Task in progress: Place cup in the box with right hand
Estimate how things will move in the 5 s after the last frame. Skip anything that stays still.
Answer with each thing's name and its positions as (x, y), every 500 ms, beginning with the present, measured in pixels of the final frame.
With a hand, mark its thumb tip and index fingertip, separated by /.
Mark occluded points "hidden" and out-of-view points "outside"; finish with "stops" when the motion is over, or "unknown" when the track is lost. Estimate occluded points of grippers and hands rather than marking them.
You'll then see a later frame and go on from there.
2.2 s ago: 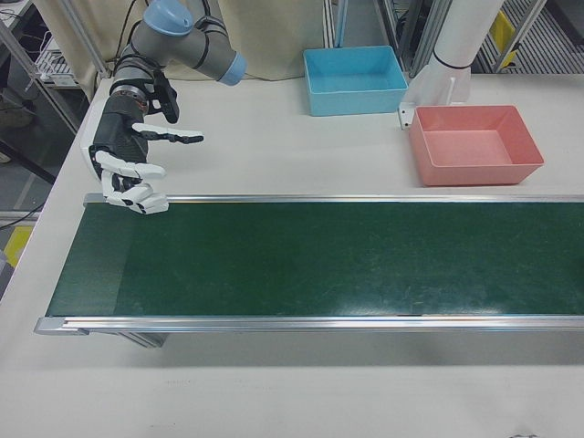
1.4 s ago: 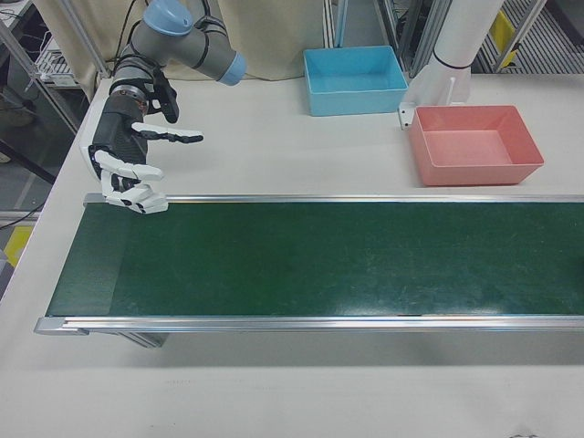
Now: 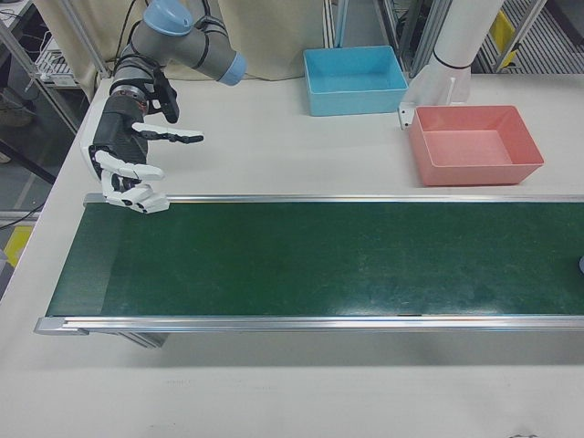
blue plastic cup: (582, 265) (581, 264) (580, 264) (578, 263) (577, 263) (576, 262) (574, 262) (573, 261) stops

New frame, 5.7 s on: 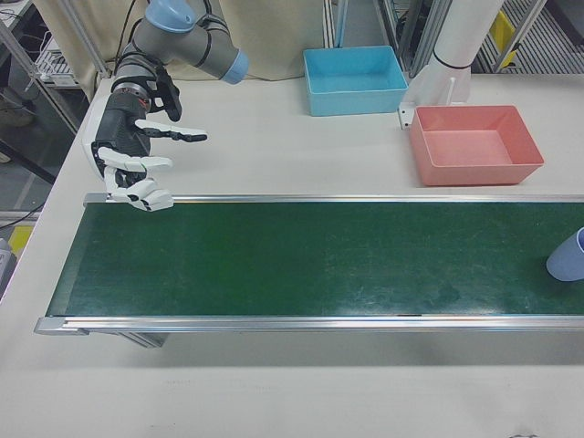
blue plastic cup: (568, 257) (567, 256) (566, 255) (564, 255) (563, 255) (562, 254) (560, 254) (559, 254) stops
five-fingered robot hand: (206, 137)/(172, 164) (203, 128)/(168, 172) (201, 121)/(165, 179) (204, 130)/(168, 174) (206, 139)/(170, 169) (220, 135)/(190, 167) (235, 130)/(210, 165) (266, 142)/(247, 187) (321, 182)/(312, 248) (376, 200)/(375, 272) (428, 198)/(436, 261)

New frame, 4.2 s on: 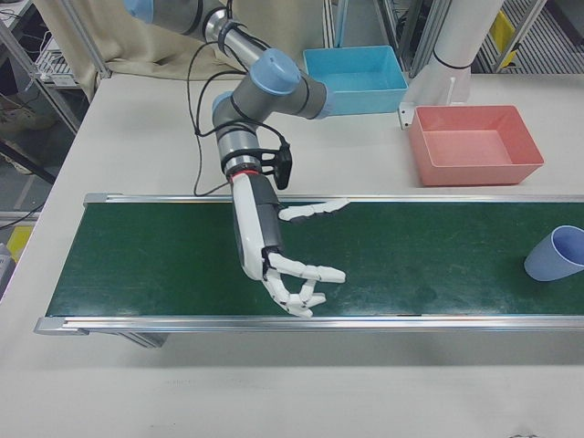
blue plastic cup: (557, 254) (555, 253) (554, 253) (552, 253) (551, 253) (549, 253) (546, 253) (544, 253) (541, 253) (538, 253) (535, 253)
five-fingered robot hand: (349, 201)/(344, 277) (401, 199)/(405, 267) (454, 197)/(466, 256) (485, 196)/(500, 254) (483, 197)/(496, 264) (480, 199)/(493, 274) (486, 203)/(498, 280) (493, 208)/(505, 285) (500, 213)/(513, 291) (506, 216)/(520, 290) (511, 218)/(528, 288)

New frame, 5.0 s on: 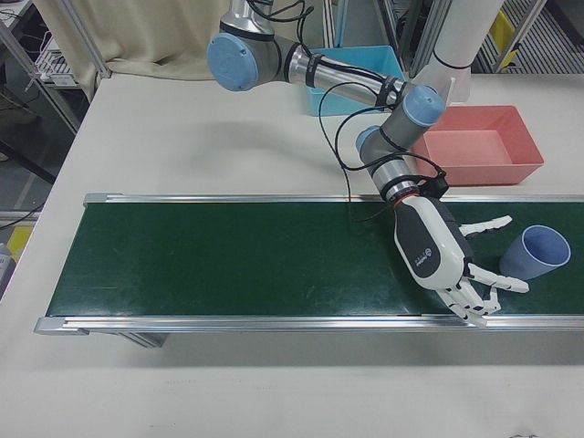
blue plastic cup: (536, 253) (532, 252) (529, 252) (526, 252) (523, 252) (520, 252) (518, 252) (515, 252) (512, 252) (508, 252) (505, 252)
five-fingered robot hand: (511, 218)/(527, 288) (512, 218)/(529, 288) (513, 219)/(531, 288) (514, 219)/(533, 287) (513, 220)/(533, 286) (512, 221)/(533, 285) (510, 220)/(531, 285) (507, 218)/(527, 285) (504, 215)/(523, 285) (501, 215)/(519, 286) (498, 217)/(515, 286)

